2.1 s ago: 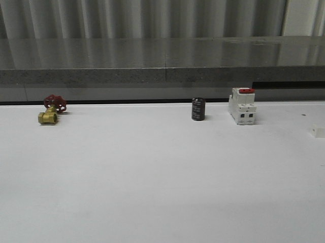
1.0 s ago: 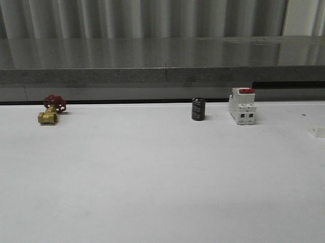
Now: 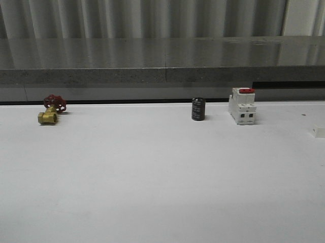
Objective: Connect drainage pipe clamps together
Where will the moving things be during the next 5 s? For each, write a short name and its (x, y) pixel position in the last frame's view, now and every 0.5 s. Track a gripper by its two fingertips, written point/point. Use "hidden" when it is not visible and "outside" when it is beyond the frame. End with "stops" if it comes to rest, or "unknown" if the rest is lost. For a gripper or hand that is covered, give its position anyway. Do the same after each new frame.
white half-ring pipe clamp: hidden hidden hidden hidden hidden hidden (32, 107) (113, 130) (118, 142) (118, 147) (119, 151)
robot's left gripper: outside outside outside outside outside outside (13, 113)/(22, 112) (93, 134)/(101, 134) (101, 146)/(109, 145) (99, 152)/(108, 151) (87, 148)/(120, 145)

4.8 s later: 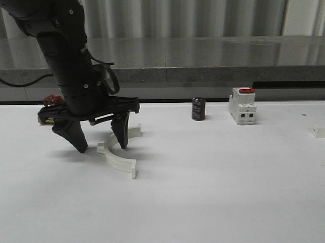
robot's left gripper: (89, 152)/(120, 149) (82, 97)/(115, 95) outside/(5, 31) outside outside outside stops

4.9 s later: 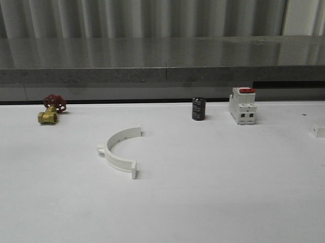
white half-ring pipe clamp: (320, 132) (320, 131) (320, 128) (305, 113) (238, 110) (174, 135) (165, 142) (164, 142) (163, 143) (161, 146) (159, 148)
robot's right gripper: outside outside outside outside (247, 107)/(260, 108) (184, 132)/(196, 133) (174, 139)/(186, 139) (174, 139)/(185, 140) (174, 140)/(186, 141) (172, 144)/(184, 145) (170, 147)/(182, 148)

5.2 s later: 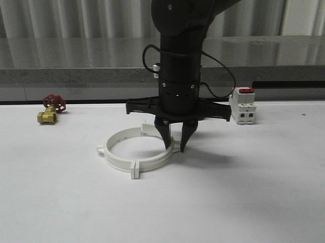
robot's right gripper: (170, 148)/(182, 149) (168, 147)/(182, 149) (160, 134)/(183, 137) (225, 47)/(250, 47) outside outside outside outside outside outside outside

